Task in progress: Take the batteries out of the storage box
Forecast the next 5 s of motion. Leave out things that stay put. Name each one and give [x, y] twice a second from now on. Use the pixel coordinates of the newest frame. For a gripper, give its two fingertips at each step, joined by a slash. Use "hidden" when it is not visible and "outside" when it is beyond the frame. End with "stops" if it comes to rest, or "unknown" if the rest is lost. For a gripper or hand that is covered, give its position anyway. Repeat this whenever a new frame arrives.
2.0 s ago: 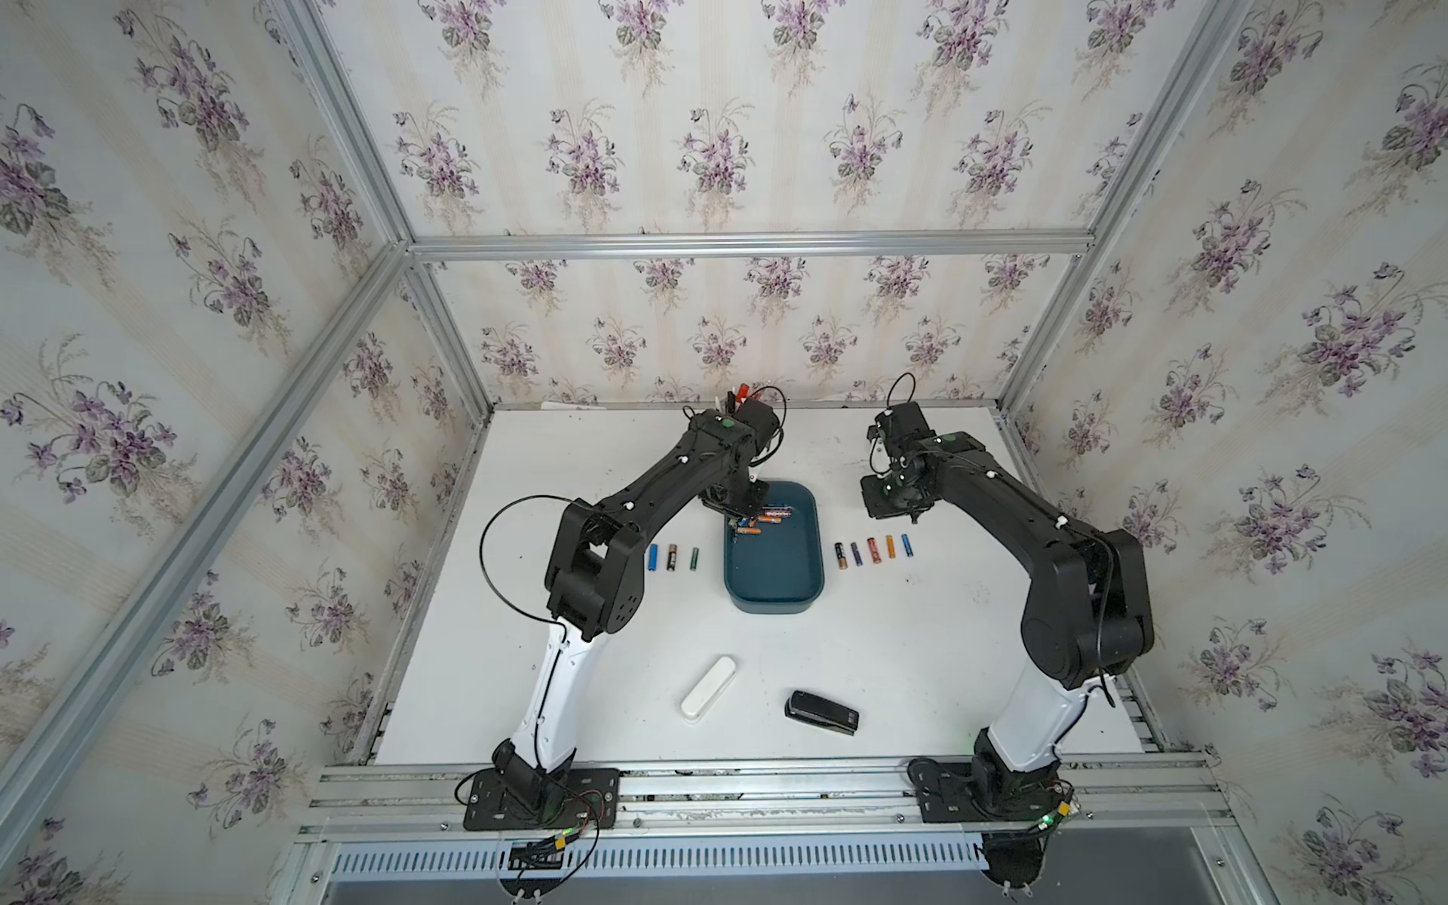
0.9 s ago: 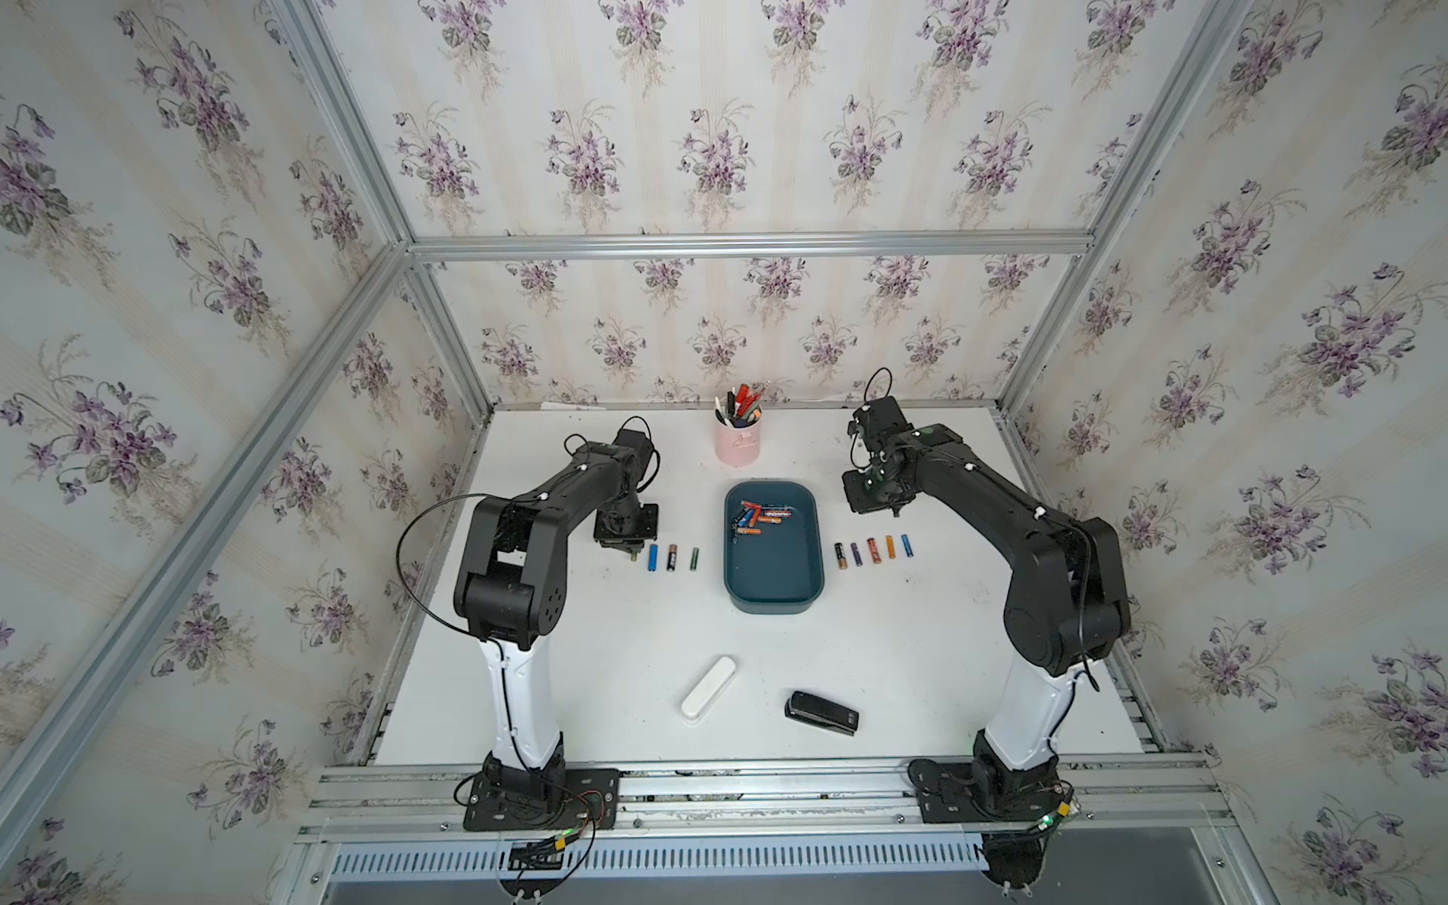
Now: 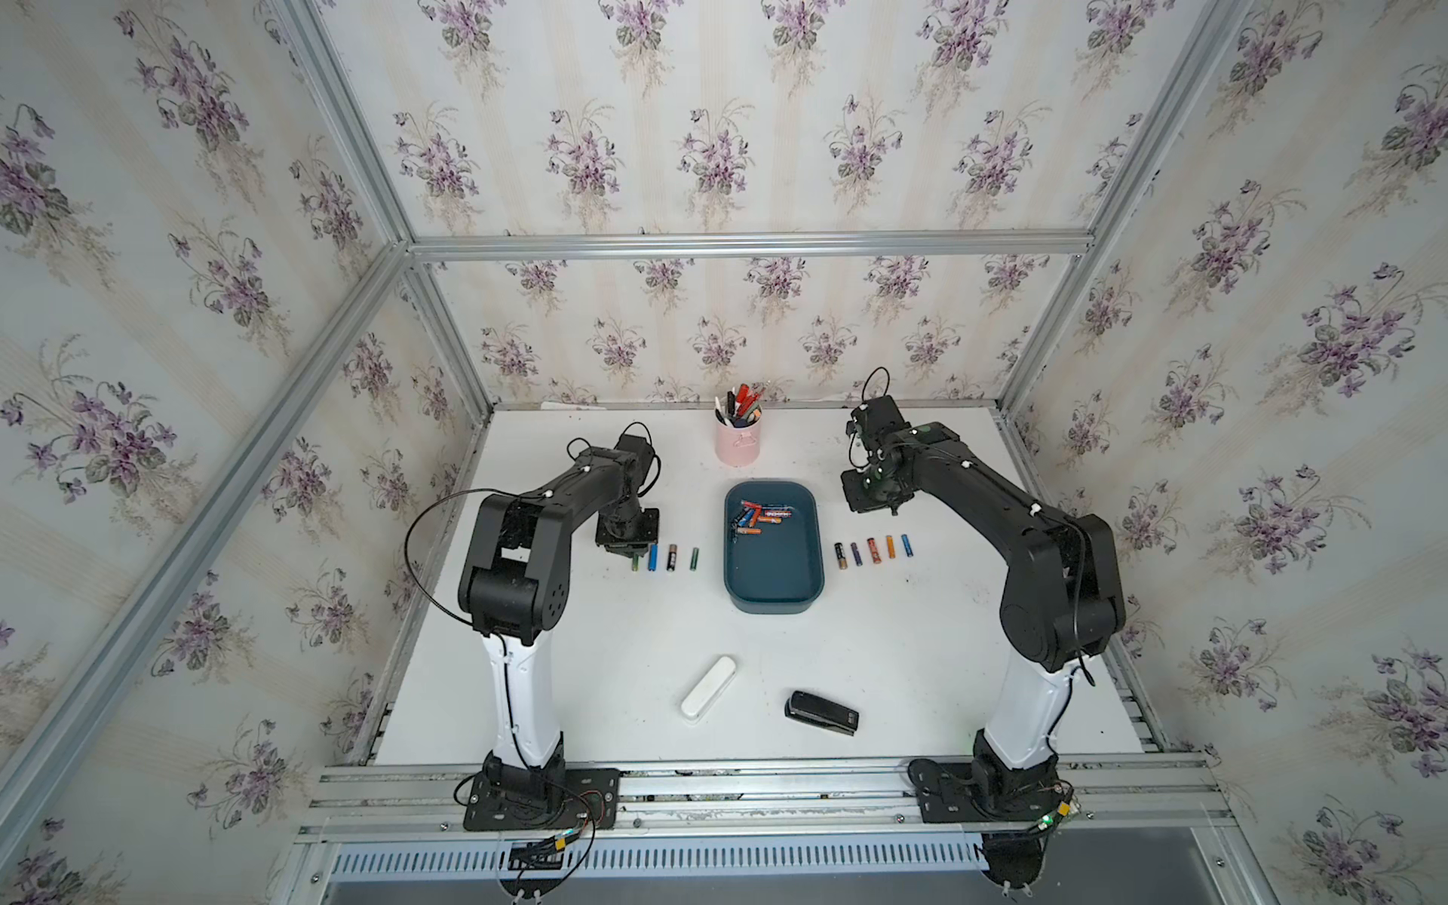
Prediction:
orange-brown battery: [756, 514] [756, 514] [756, 514] [756, 514] [756, 514] hidden hidden hidden hidden [611, 554] [615, 556]
robot's left gripper: [632, 555]/[643, 555] [644, 512]/[657, 513] [731, 489]/[752, 494] [751, 505]/[766, 510] [753, 515]/[765, 519] [750, 520]/[760, 524] [752, 523]/[758, 525] [758, 511]/[762, 512] [715, 490]/[720, 491] [614, 549]/[618, 549] [618, 565]/[622, 565]

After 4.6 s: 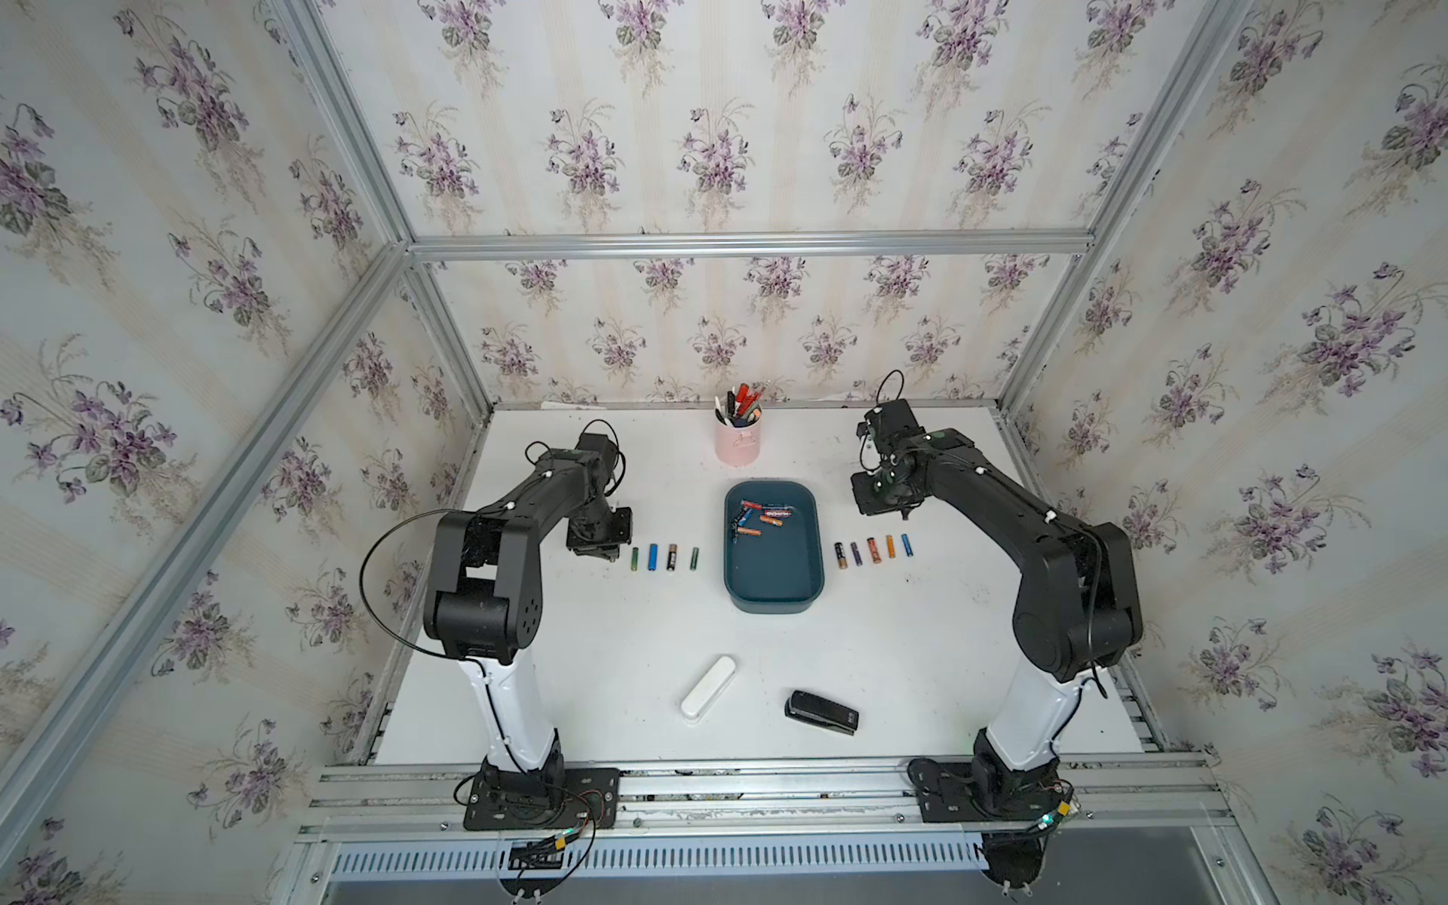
robot's right gripper: [863, 504]/[876, 502] [864, 506]/[877, 503] [864, 506]/[877, 503] [830, 508]/[843, 505] [756, 519]/[769, 513] [740, 528]/[751, 522] [745, 535]/[755, 529] [756, 535]/[762, 531] [770, 520]/[778, 516] [747, 533]/[761, 525] [743, 540]/[757, 533]

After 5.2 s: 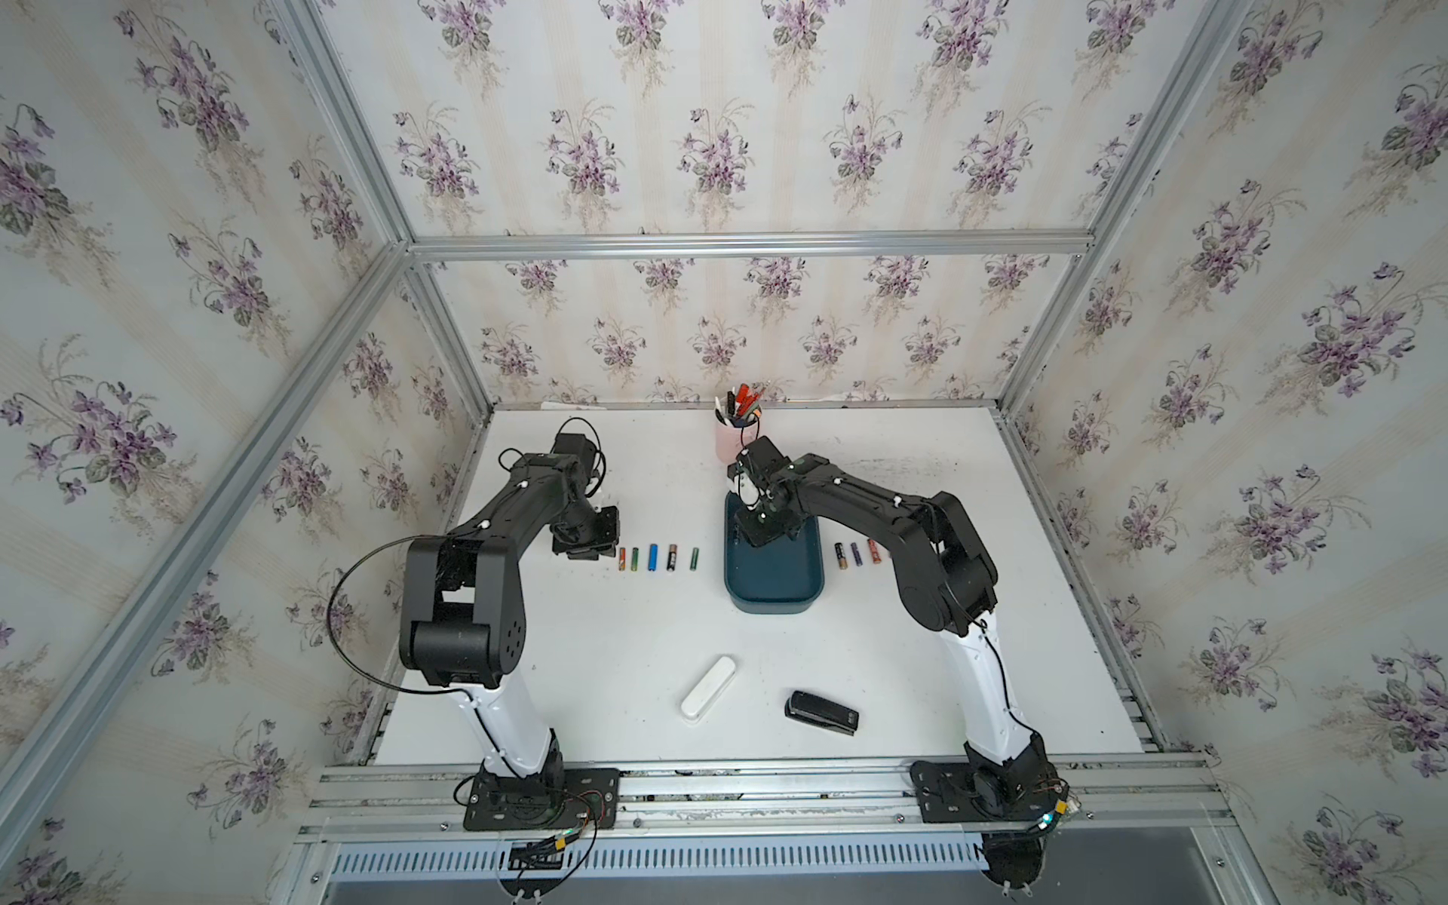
orange battery: hidden hidden hidden [889, 518] [907, 528] [921, 541] stops
robot's left gripper: [598, 557]/[614, 555] [598, 558]/[614, 555] [598, 553]/[614, 551] [599, 548]/[615, 545] [599, 550]/[615, 547] [601, 547]/[616, 544] [602, 548]/[618, 545] [602, 547]/[618, 545] [619, 520]/[636, 519] [710, 492]/[726, 499] [742, 515]/[758, 524]
robot's right gripper: [746, 541]/[758, 536] [751, 536]/[756, 533] [767, 525]/[772, 522] [838, 495]/[844, 494] [904, 525]/[910, 525] [917, 536]/[923, 536] [917, 545]/[923, 545] [915, 541]/[925, 542] [916, 514]/[929, 515] [895, 507]/[908, 507] [895, 507]/[908, 508]

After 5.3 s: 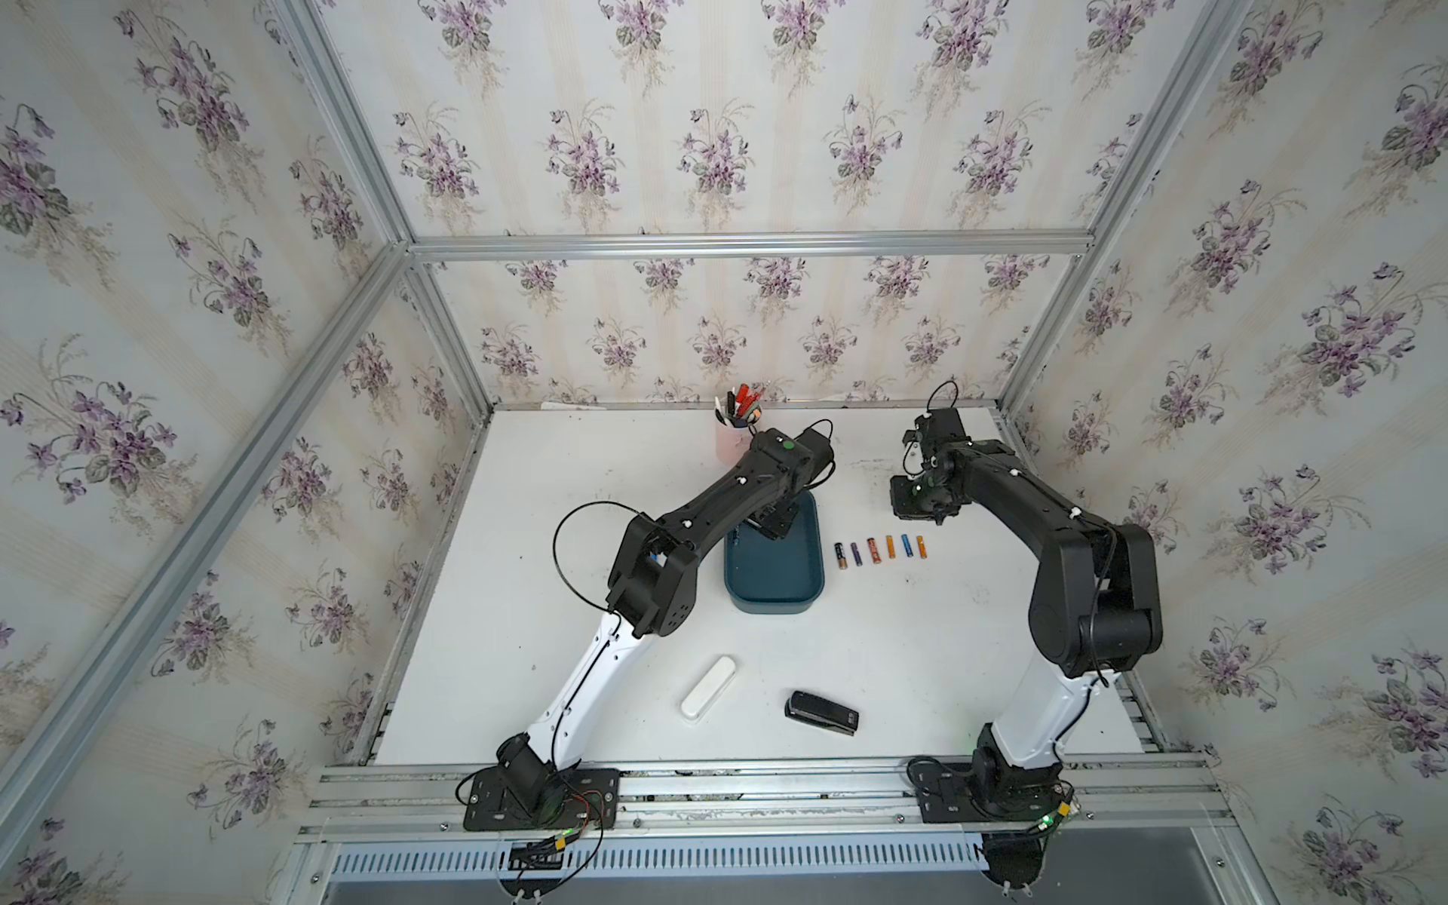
dark blue battery: hidden hidden hidden hidden hidden hidden hidden [715, 534] [636, 551] [604, 562] [603, 560]
robot's left gripper: [744, 520]/[761, 529] [742, 524]/[760, 535] [738, 528]/[758, 541] [734, 533]/[755, 545] [736, 537]/[751, 544] [743, 541]/[753, 545] [749, 544]/[754, 545] [735, 528]/[740, 529] [642, 544]/[647, 543] [602, 568]/[607, 567] [604, 564]/[609, 564]

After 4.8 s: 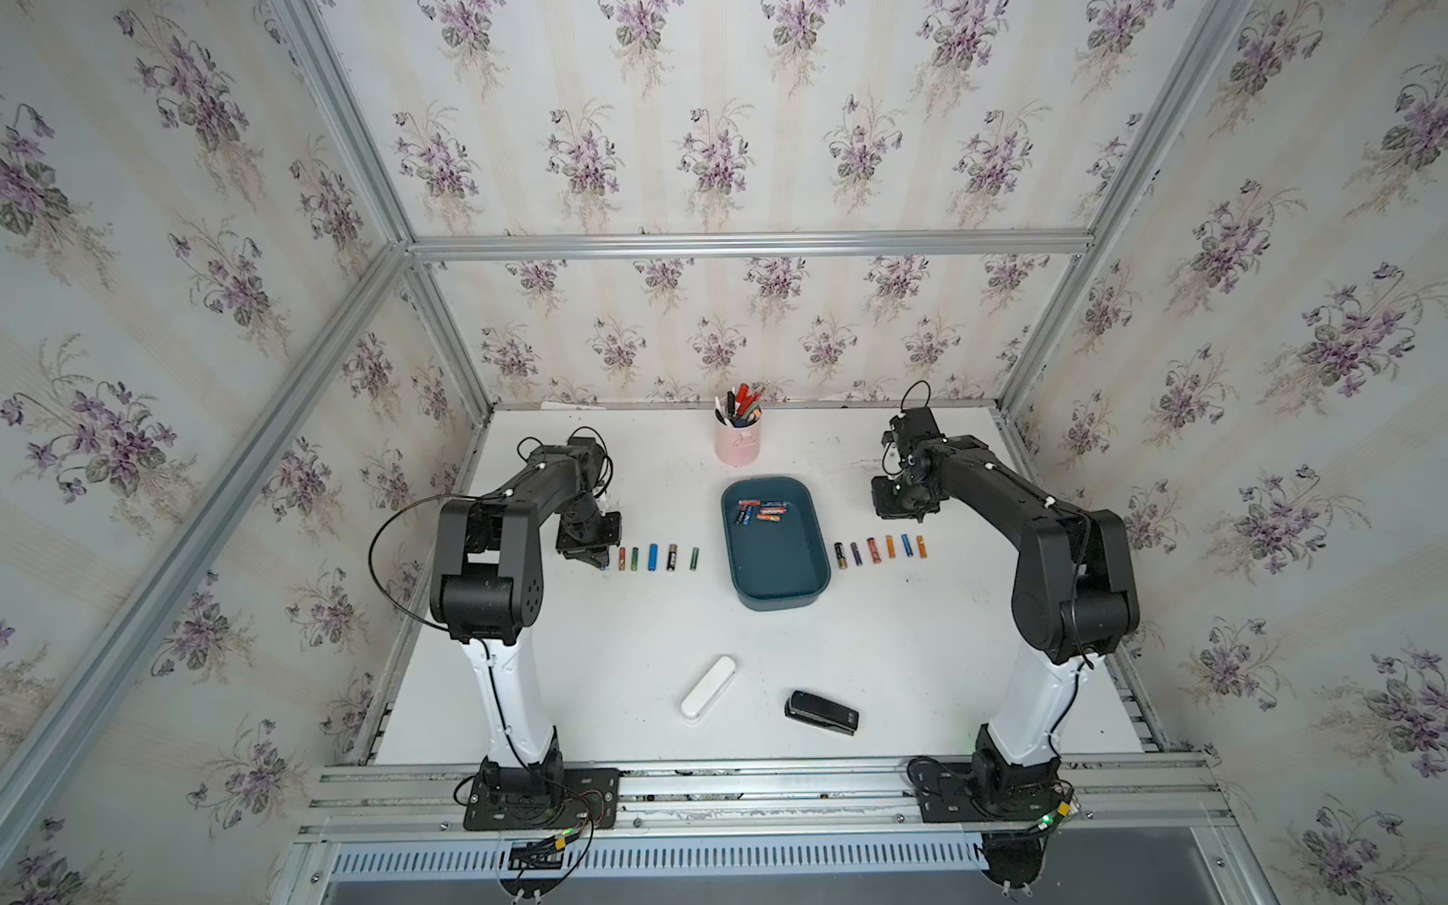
orange battery: [769, 518] [769, 518] [769, 518] [769, 518] [769, 518] hidden hidden hidden hidden hidden [855, 584]
robot's right gripper: [880, 512]/[891, 511] [880, 511]/[890, 511] [881, 512]/[891, 512] [863, 494]/[874, 493] [777, 495]/[787, 491] [755, 509]/[765, 504] [758, 517]/[768, 512] [766, 522]/[775, 518] [771, 522]/[777, 520] [793, 514]/[801, 512] [847, 563]/[856, 562]

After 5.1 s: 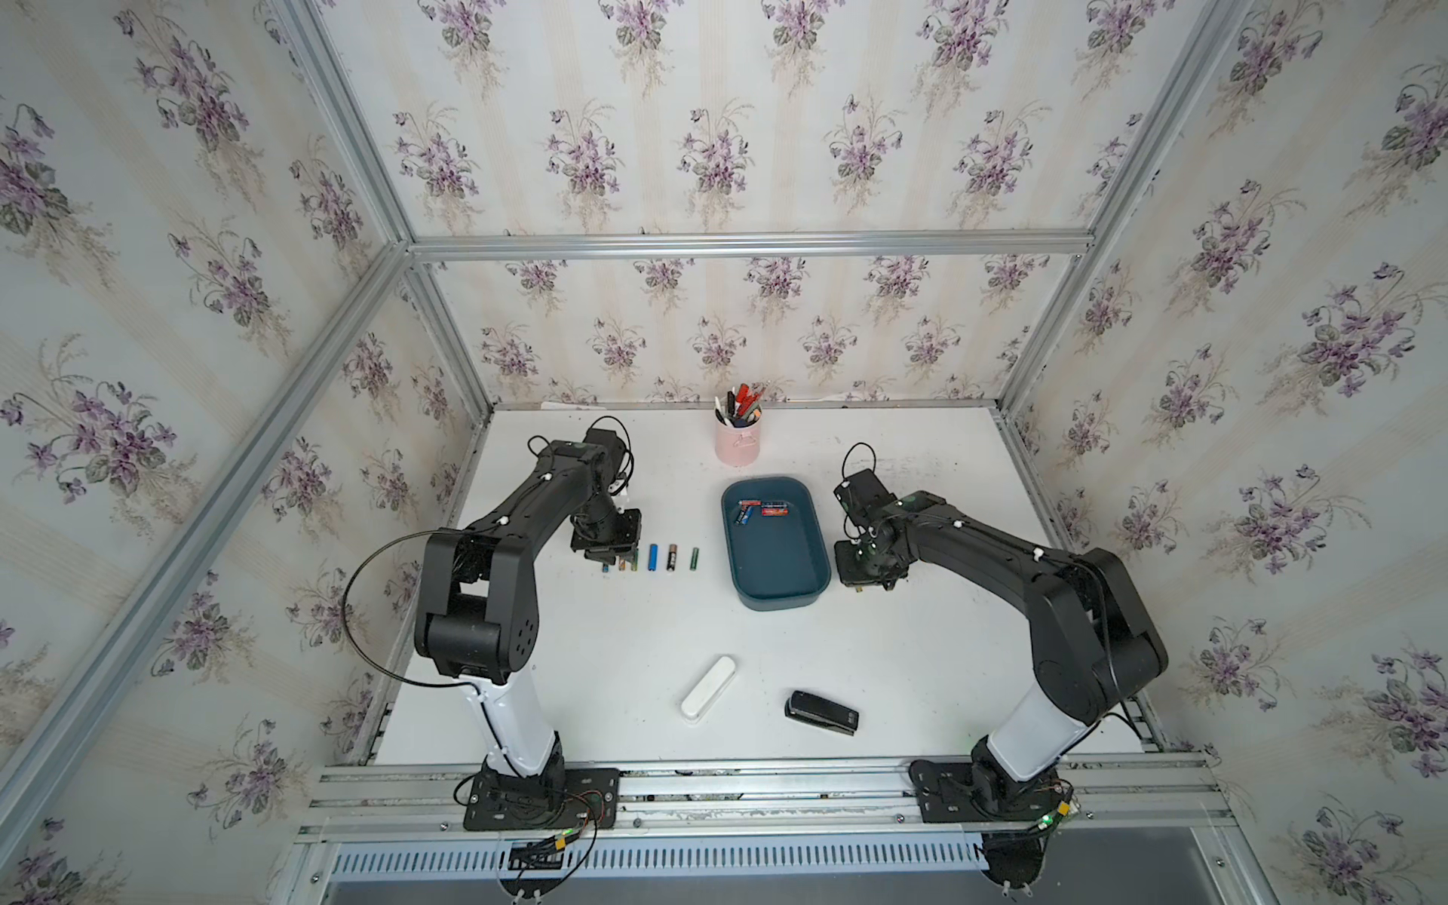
robot's left gripper: [615, 562]/[633, 561] [617, 564]/[635, 563] [619, 562]/[637, 561] [650, 513]/[668, 516] [734, 501]/[751, 507] [744, 508]/[760, 514] [745, 511]/[759, 517] [752, 522]/[763, 527] [757, 523]/[760, 525] [725, 519]/[730, 520] [684, 584]/[689, 585]
robot's right gripper: [850, 578]/[858, 577] [844, 593]/[852, 593] [841, 593]/[853, 593] [840, 557]/[853, 557] [865, 540]/[878, 541] stops

